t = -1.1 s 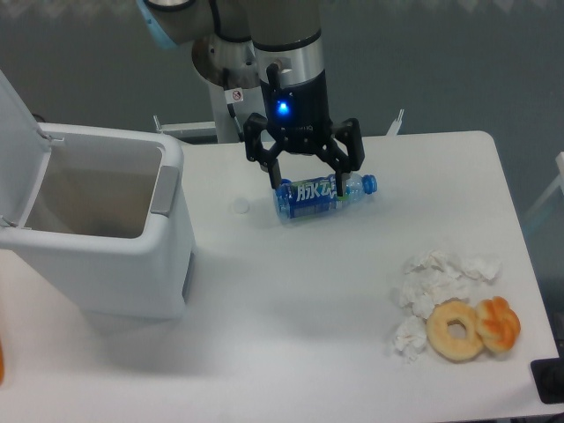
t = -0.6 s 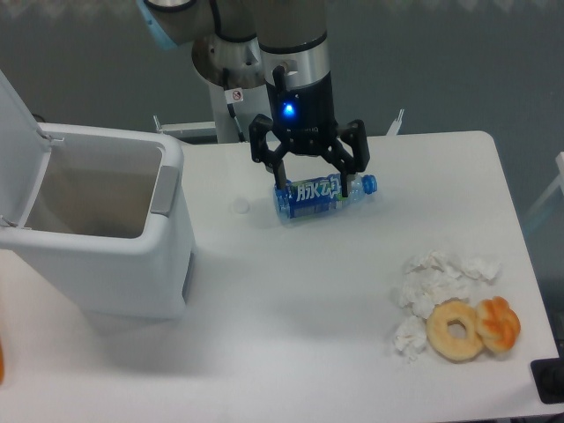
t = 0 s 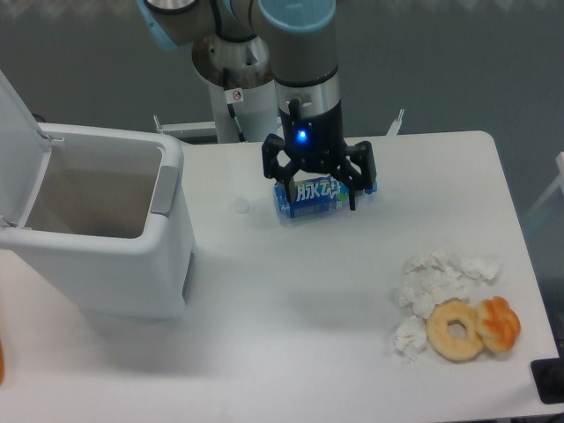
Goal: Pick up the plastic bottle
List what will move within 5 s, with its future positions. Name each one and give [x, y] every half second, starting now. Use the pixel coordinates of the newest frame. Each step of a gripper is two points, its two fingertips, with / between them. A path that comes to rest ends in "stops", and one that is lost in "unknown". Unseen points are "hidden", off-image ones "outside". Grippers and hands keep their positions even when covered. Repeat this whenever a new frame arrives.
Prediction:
gripper: [350, 207]/[292, 199] [358, 213]/[304, 203] [337, 212]/[298, 185] [314, 206]/[289, 168] [298, 206]/[277, 168] [296, 211]/[277, 172] [296, 213]/[278, 174] [295, 214]/[277, 175] [296, 216]/[278, 178] stops

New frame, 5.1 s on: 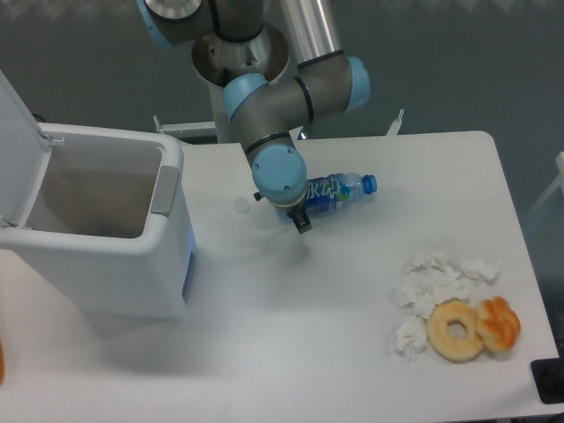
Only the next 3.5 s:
blue plastic bottle: [323, 195] [323, 194] [327, 196] [332, 198] [347, 201] [361, 206] [364, 205] [366, 202]
gripper: [299, 218]/[281, 180] [298, 216]/[281, 182] [297, 213]/[284, 188] [306, 218]/[292, 193] [328, 216]/[311, 191] [349, 221]/[324, 198] [355, 217]/[327, 194] [358, 213]/[329, 191]

